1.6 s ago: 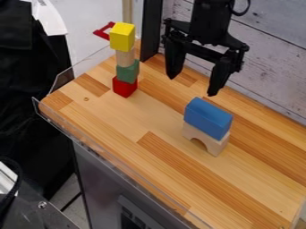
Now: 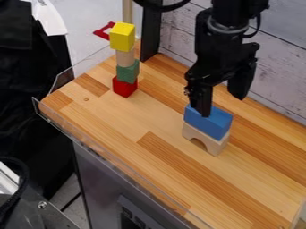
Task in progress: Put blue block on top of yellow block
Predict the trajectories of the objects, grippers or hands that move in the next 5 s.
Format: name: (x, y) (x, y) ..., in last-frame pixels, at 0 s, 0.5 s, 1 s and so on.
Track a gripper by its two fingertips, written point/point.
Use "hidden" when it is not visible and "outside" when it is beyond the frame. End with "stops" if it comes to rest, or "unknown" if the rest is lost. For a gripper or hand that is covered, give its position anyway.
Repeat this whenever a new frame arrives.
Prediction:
blue rectangular block: (208, 118) (208, 118) (208, 118) (208, 118) (207, 120) (202, 112) (188, 76) (155, 39) (146, 21) (135, 17) (125, 12)
black robot gripper: (205, 115)/(240, 98) (209, 121)/(240, 101) (202, 126)/(229, 105) (199, 128)/(223, 108) (197, 131)/(216, 115) (196, 120)/(210, 106) (180, 85)/(195, 70) (148, 48)/(162, 33) (137, 28)/(153, 14) (128, 24)/(143, 10) (119, 20)/(133, 6)

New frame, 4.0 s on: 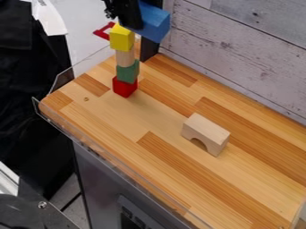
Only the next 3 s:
blue rectangular block: (146, 21) (135, 17) (125, 12) (126, 14) (128, 17) (128, 18) (128, 20)
black robot gripper: (137, 28)/(153, 14) (128, 24)/(143, 10) (119, 20)/(133, 6) (121, 21)/(134, 8) (122, 24)/(136, 11) (122, 26)/(137, 11) (119, 27)/(143, 8)

